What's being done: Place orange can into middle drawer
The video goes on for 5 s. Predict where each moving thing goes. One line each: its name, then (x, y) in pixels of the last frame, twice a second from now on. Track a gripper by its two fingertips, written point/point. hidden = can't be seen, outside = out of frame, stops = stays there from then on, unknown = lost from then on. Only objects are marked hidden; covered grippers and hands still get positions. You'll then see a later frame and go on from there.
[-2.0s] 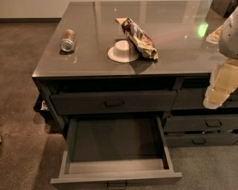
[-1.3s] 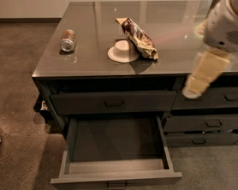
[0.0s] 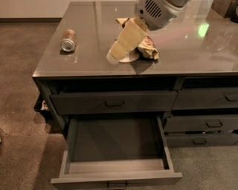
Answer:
orange can: (68, 40) (68, 40) (68, 40) (68, 40) (68, 40) (68, 40) (68, 40) (68, 40) (68, 40) (67, 41) (64, 38)
robot gripper: (111, 60)/(136, 20) (101, 48)/(131, 20) (83, 30)/(123, 15) (64, 25)/(112, 14) (54, 29)/(100, 19) (52, 32)/(99, 25) (50, 34)/(95, 31) (51, 38)/(92, 36) (52, 41)/(89, 39) (55, 44)/(80, 42) (55, 43)/(73, 40)

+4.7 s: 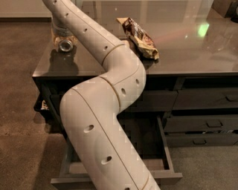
orange can: (65, 41) (63, 37) (66, 32) (73, 30) (86, 36) (92, 46) (90, 46) (89, 56) (91, 82) (93, 109) (92, 125)
robot gripper: (57, 46)/(75, 43) (54, 41)/(72, 38) (57, 35)/(74, 32) (65, 33)/(81, 28) (79, 40)/(93, 32) (85, 50)/(97, 42) (84, 51)/(95, 42) (84, 61)/(94, 51) (87, 88)/(96, 78) (90, 115)/(99, 104) (89, 132)/(97, 121)

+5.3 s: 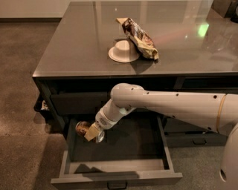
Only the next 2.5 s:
orange can: (90, 132) (88, 137) (87, 143) (87, 147) (87, 149) (87, 150)
robot gripper: (87, 139)/(95, 128) (86, 144)/(93, 134) (85, 150)/(92, 139) (85, 154)/(92, 144) (85, 155)/(92, 145) (84, 156)/(92, 146)

